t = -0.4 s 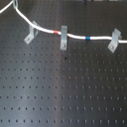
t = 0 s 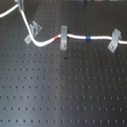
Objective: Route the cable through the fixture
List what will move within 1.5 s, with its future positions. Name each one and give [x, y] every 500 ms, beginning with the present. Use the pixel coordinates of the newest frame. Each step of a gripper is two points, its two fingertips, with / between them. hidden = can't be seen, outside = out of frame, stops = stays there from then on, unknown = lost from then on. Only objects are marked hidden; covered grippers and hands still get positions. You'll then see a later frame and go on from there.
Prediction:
white cable with colored bands: [55, 38] [51, 47] [52, 43] [54, 39]
robot gripper: [20, 12]/[23, 11] [31, 14]/[34, 12] [28, 12]/[31, 11] [26, 11]/[29, 9]

